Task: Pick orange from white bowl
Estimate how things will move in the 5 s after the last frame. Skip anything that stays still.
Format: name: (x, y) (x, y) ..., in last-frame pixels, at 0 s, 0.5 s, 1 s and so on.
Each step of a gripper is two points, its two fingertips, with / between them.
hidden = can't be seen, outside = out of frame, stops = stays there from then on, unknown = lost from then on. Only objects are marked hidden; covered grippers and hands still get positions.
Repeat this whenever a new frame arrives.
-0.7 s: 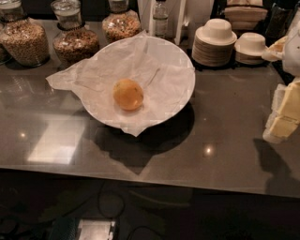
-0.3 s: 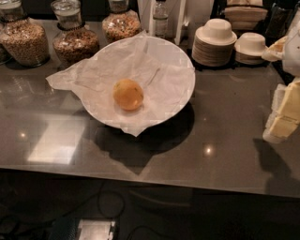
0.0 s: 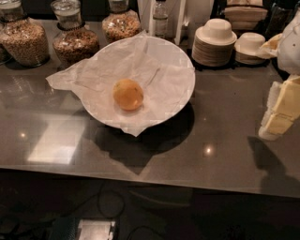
robot gripper: (266, 137)/(258, 55) (228, 132)/(204, 52) (196, 129)/(161, 51) (170, 125)/(128, 48) (163, 123)/(120, 47) (155, 105)/(118, 35) (147, 86)/(118, 18) (136, 87)/(111, 23) (130, 92)/(109, 33) (127, 100)/(109, 46) (129, 109)/(114, 57)

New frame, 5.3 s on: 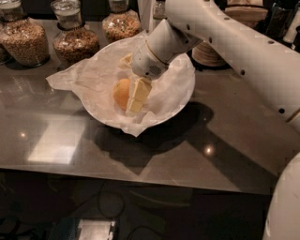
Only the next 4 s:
orange: (128, 95) (128, 95) (128, 94) (129, 91) (131, 84) (133, 76) (125, 73) (111, 72) (97, 72)
robot gripper: (130, 115)/(119, 65) (132, 118)/(120, 70) (130, 119)/(121, 78) (127, 114)/(120, 78) (128, 105)/(121, 71) (129, 96)/(122, 65) (121, 97)/(108, 59) (108, 104)/(88, 53) (95, 111)/(67, 47)

